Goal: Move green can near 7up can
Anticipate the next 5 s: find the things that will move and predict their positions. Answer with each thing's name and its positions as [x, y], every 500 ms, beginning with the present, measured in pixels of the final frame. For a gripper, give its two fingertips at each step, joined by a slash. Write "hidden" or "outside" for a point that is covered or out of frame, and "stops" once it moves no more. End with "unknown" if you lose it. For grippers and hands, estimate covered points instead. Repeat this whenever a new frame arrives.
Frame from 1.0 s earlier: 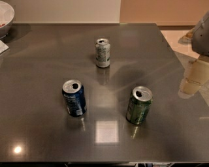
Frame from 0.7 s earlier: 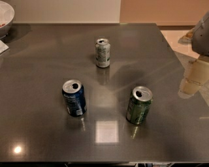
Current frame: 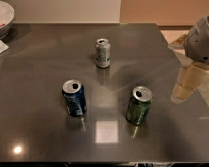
green soda can: [139, 105] [139, 105] [139, 105] [139, 105] [139, 105] [139, 106] [137, 100] [133, 91] [127, 76] [121, 65] [116, 61]
robot gripper: [169, 46]/[175, 101] [156, 55]/[168, 112] [146, 62]/[160, 119] [139, 68]/[154, 124] [135, 70]/[151, 127] [132, 85]/[142, 117] [129, 84]/[135, 107] [126, 75]/[131, 95] [120, 62]/[124, 80] [114, 52]/[116, 68] [111, 48]/[112, 61]

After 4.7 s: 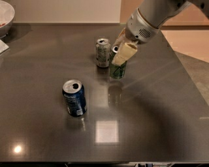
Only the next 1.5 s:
robot gripper: [112, 49]/[114, 64] [110, 47]/[110, 60] stops

